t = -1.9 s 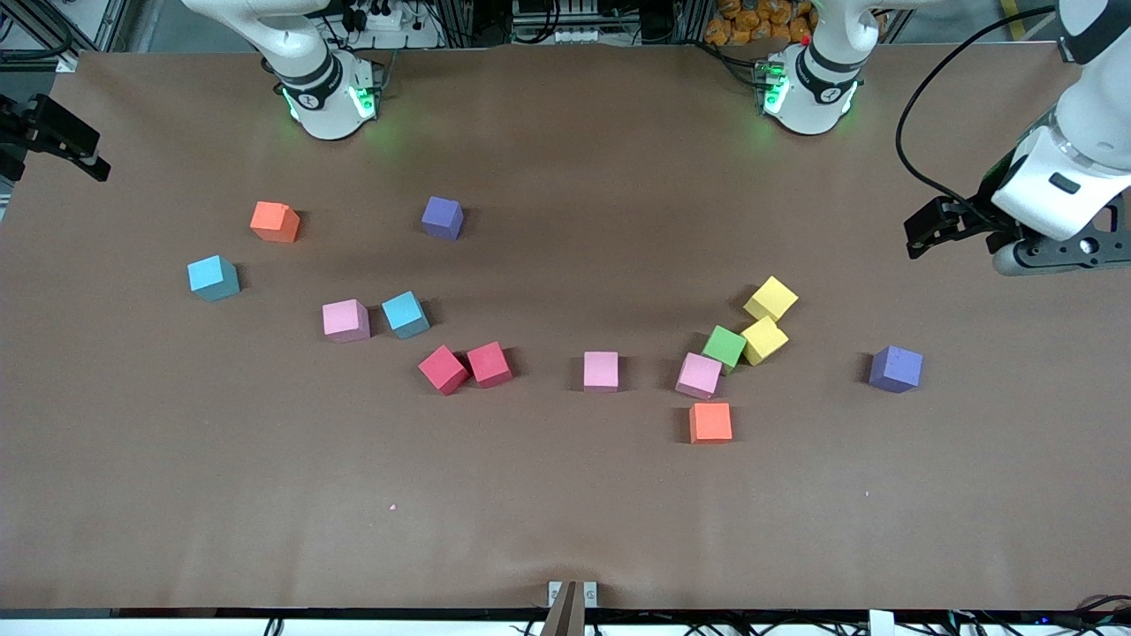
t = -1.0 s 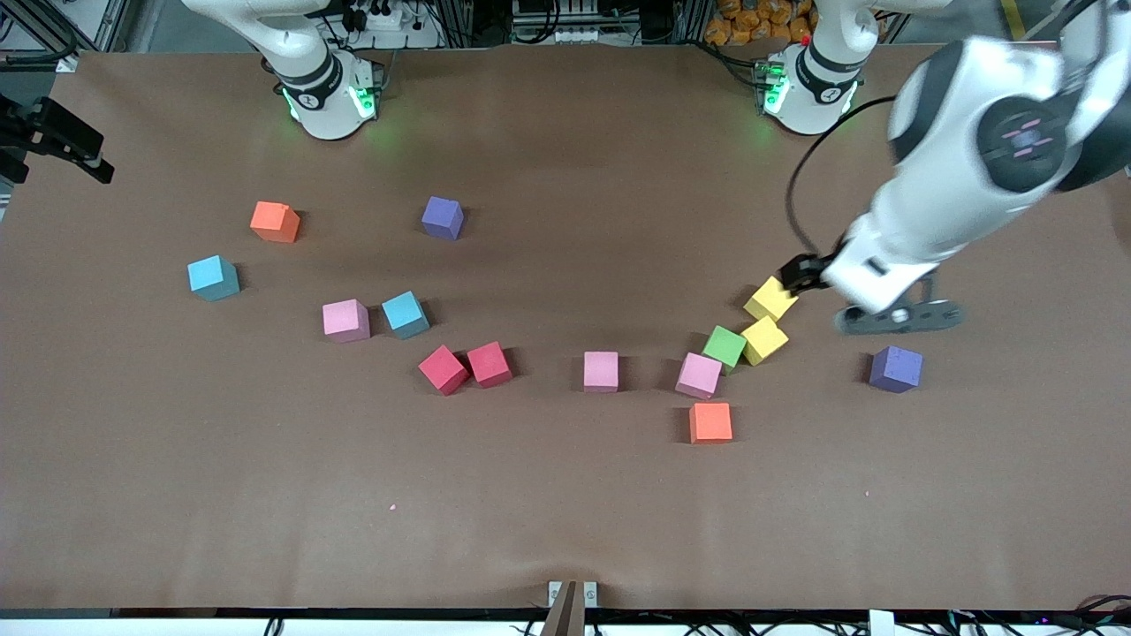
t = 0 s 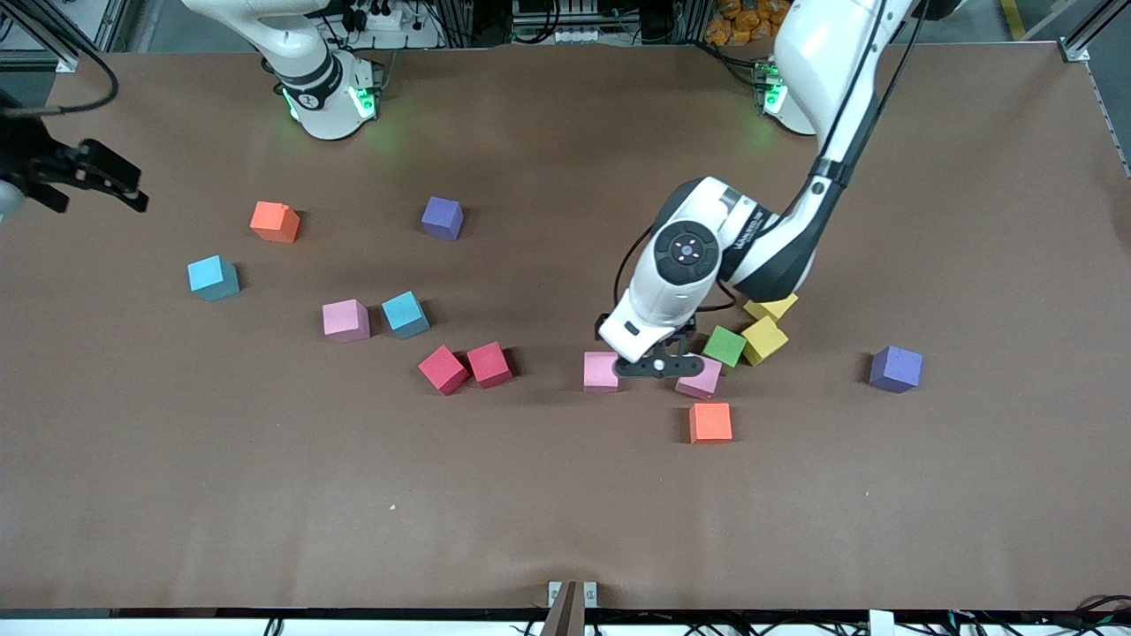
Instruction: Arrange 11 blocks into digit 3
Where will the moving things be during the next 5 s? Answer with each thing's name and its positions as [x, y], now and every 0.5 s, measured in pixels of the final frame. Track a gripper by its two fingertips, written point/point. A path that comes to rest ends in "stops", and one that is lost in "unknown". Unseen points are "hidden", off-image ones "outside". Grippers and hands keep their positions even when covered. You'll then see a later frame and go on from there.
pink cube: [601, 371] [601, 371] hidden hidden hidden hidden hidden [576, 207] stops
robot's left gripper: [612, 342]/[664, 341] [586, 357]/[635, 358] [577, 365]/[623, 366] [579, 372]/[619, 373] [594, 353]/[623, 351] [588, 282]/[616, 279] [564, 231]/[589, 227] [564, 207]/[589, 205] [562, 206]/[587, 205] [559, 211]/[584, 211] [554, 213]/[590, 213]
robot's right gripper: [71, 207]/[144, 206] [162, 256]/[225, 252] [214, 289]/[271, 284] [261, 300]/[312, 290] [326, 302]/[374, 285] [369, 253]/[415, 251] [403, 215]/[446, 219] [415, 213]/[456, 219] [419, 214]/[457, 219] [425, 215]/[449, 218] [413, 223]/[437, 218]

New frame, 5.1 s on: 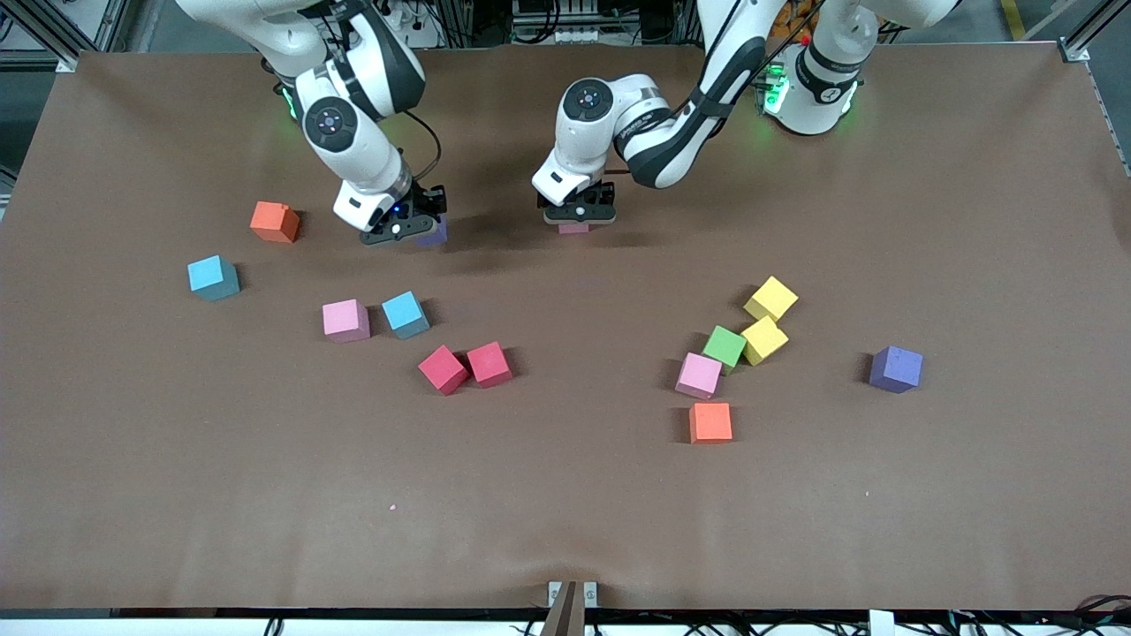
purple cube: [429, 228] [411, 238] [425, 234] [463, 221] [512, 212] [526, 214] [532, 212] stops
robot's left gripper: [553, 214]/[591, 213] [566, 220]/[612, 216] [632, 272]/[680, 257] [700, 345]/[752, 338] [694, 376]/[745, 377] [669, 371]/[718, 376] [672, 373]/[721, 383] [674, 369]/[721, 385] [671, 369]/[713, 383] [678, 375]/[708, 383] [685, 348]/[718, 355]
robot's right gripper: [410, 226]/[434, 219] [393, 239]/[415, 227] [406, 237]/[426, 221] [449, 225]/[461, 204] [513, 221]/[515, 199] [521, 223]/[521, 201] [531, 222]/[530, 200] [535, 221]/[533, 199] [536, 222]/[535, 200] [540, 224]/[538, 202] [541, 230]/[539, 199]

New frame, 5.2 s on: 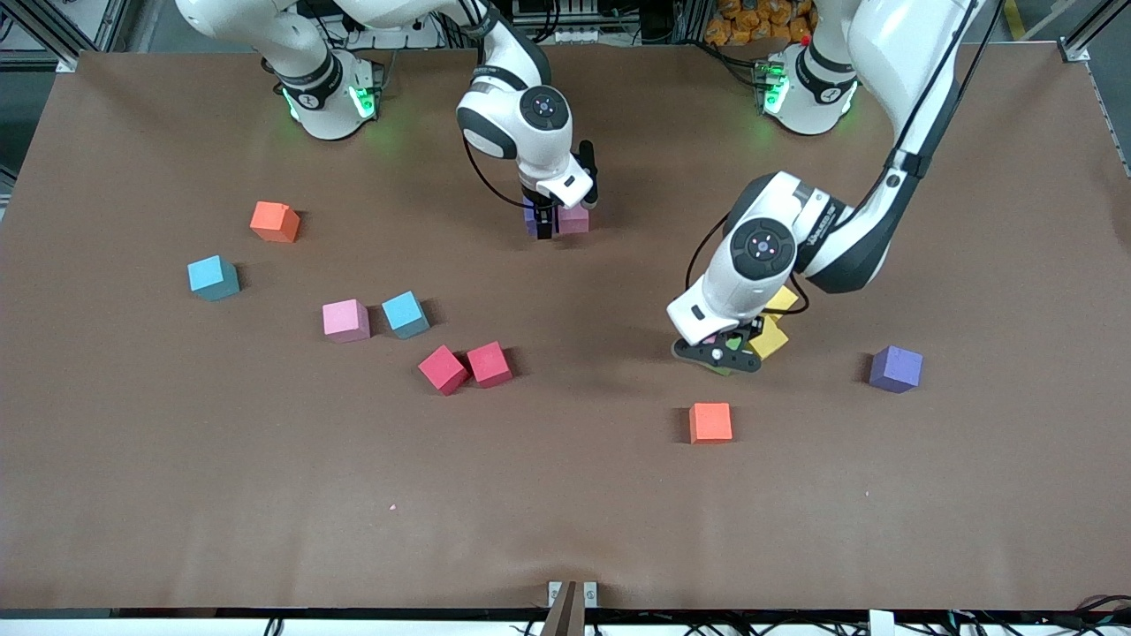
pink cube: hidden hidden [629, 242] [624, 239] [615, 233] [613, 230] [615, 230] [616, 231] [615, 229] [610, 225] [606, 220]
robot's left gripper: [690, 330]/[723, 337] [665, 284]/[697, 290] [629, 242]/[657, 254] [614, 227]/[637, 243] [606, 222]/[622, 241] [606, 218]/[619, 239] [610, 219]/[618, 242] [612, 221]/[618, 244] [611, 219]/[615, 243] [607, 213]/[610, 237] [601, 209]/[604, 233]
robot's right gripper: [542, 234]/[539, 194] [524, 231]/[523, 190] [441, 279]/[457, 235] [377, 347]/[409, 306] [410, 373]/[453, 344] [437, 369]/[482, 348] [456, 369]/[500, 350] [463, 370]/[508, 352] stops

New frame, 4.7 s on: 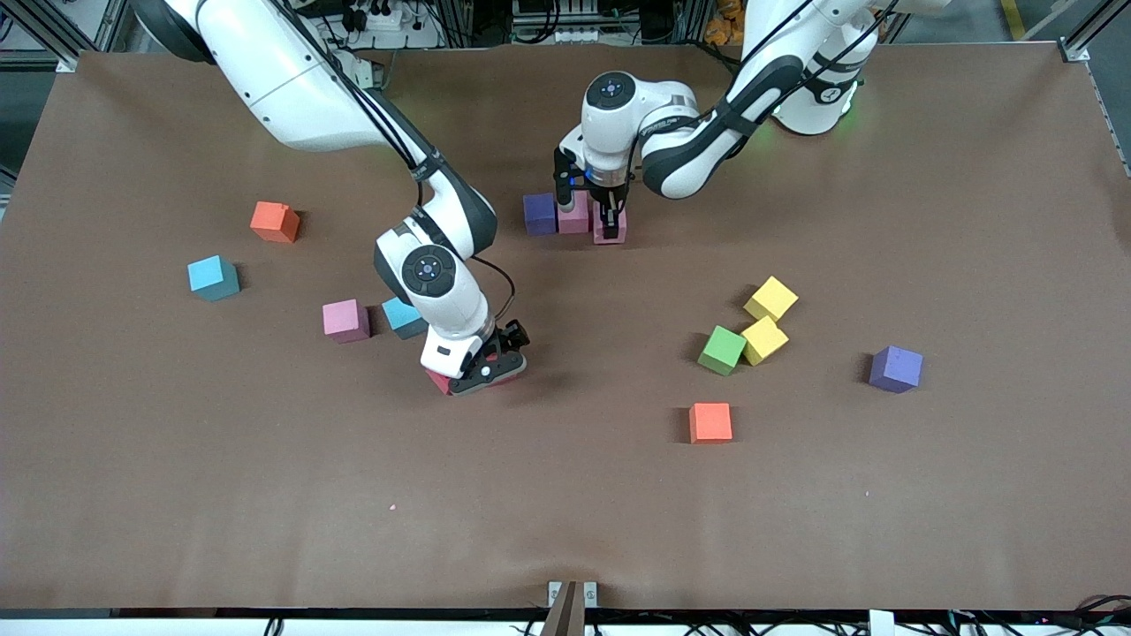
red cube: [489, 364] [489, 364] hidden hidden hidden hidden [454, 371] hidden hidden hidden hidden
robot's left gripper: [606, 212]/[608, 236] [601, 208]/[603, 232] [599, 206]/[602, 230] [598, 203]/[601, 227] [597, 201]/[601, 227] [595, 193]/[601, 229] [595, 188]/[600, 224] [597, 181]/[604, 219] [595, 186]/[609, 225] [647, 265]/[681, 302] [699, 327]/[749, 348]
robot's right gripper: [472, 372]/[515, 355] [477, 375]/[520, 356] [480, 375]/[522, 356] [486, 373]/[523, 356] [482, 377]/[516, 362] [484, 381]/[512, 369] [434, 380]/[465, 370] [419, 345]/[450, 335] [429, 337]/[460, 329] [468, 305]/[497, 301] [514, 277]/[542, 275]

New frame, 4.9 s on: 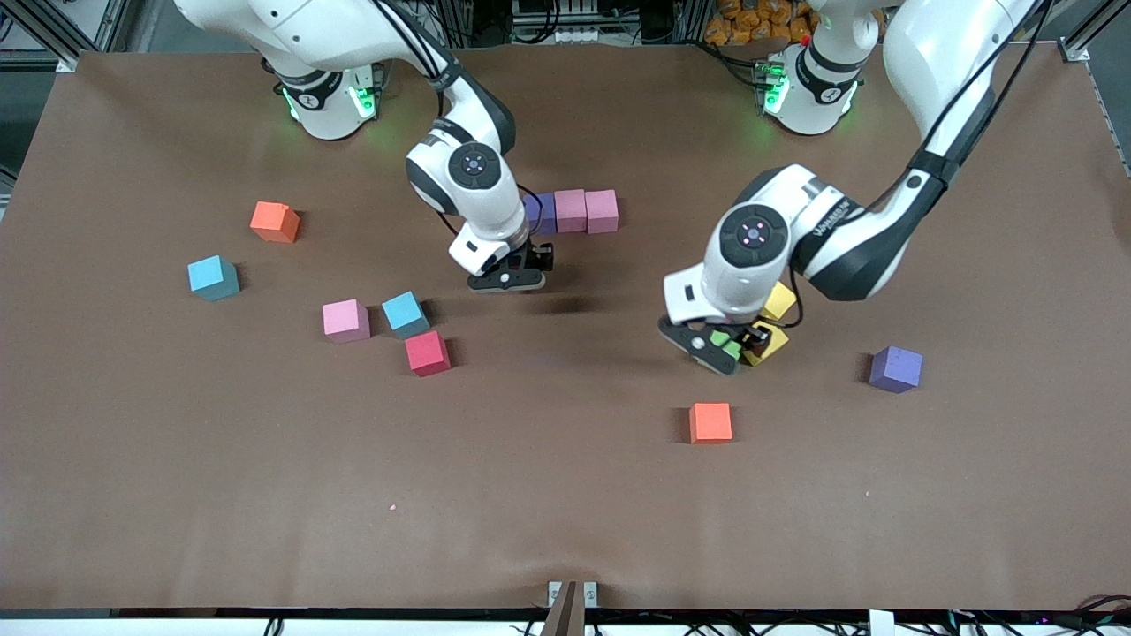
orange cube: [710, 422] [710, 422] [710, 422] [710, 422] [710, 422] [710, 422] [710, 422] [714, 424] [726, 430] [766, 397] [795, 361]
robot's left gripper: [695, 319]/[741, 347] [711, 355]/[766, 358] [708, 396]/[760, 391] [698, 412]/[750, 407] [692, 425]/[741, 420] [690, 426]/[737, 420] [692, 424]/[738, 419] [699, 425]/[729, 422] [708, 432]/[738, 428] [741, 399]/[773, 394] [783, 348]/[818, 339]
robot's right gripper: [508, 280]/[537, 277] [522, 269]/[550, 267] [523, 260]/[551, 258] [524, 258]/[551, 257] [528, 254]/[555, 253] stops

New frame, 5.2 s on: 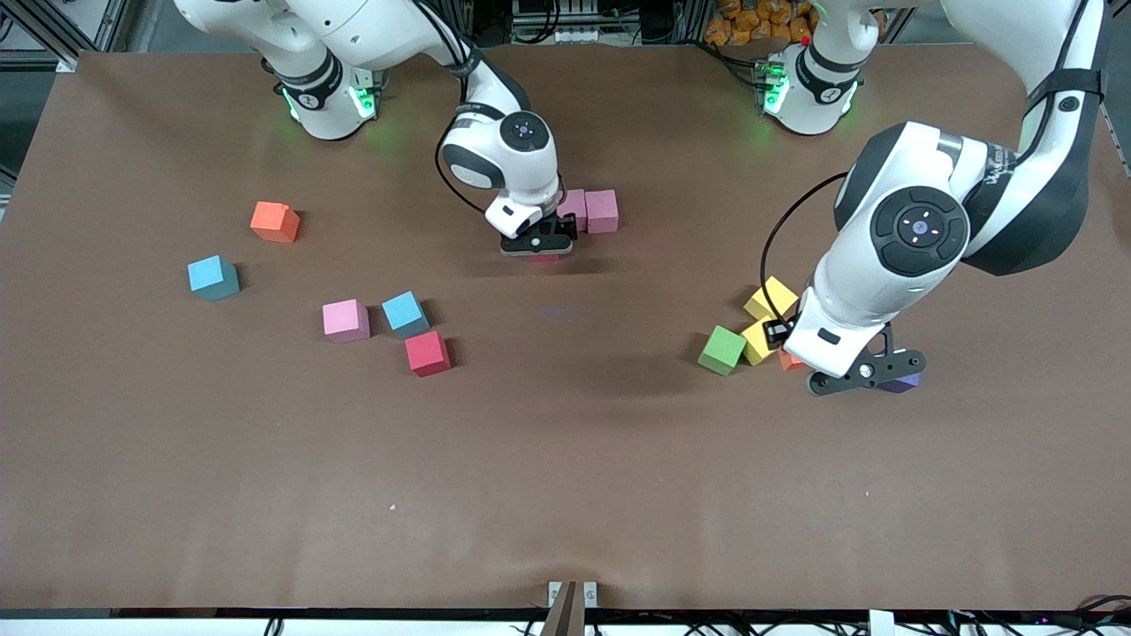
red cube: [428, 353] [428, 353] [428, 353] [428, 353] [428, 353] [428, 354] [434, 361] [472, 349] [513, 320] [526, 300] [539, 280]
robot's left gripper: [784, 345]/[820, 336] [791, 329]/[828, 319] stops
robot's right gripper: [522, 250]/[560, 248] [523, 252]/[568, 249] [448, 300]/[497, 296] [391, 352]/[440, 344] [398, 360]/[444, 349] [405, 359]/[449, 345] [415, 366]/[443, 354] [459, 346]/[489, 337] [500, 315]/[530, 312] [523, 287]/[552, 285] [524, 277]/[552, 275]

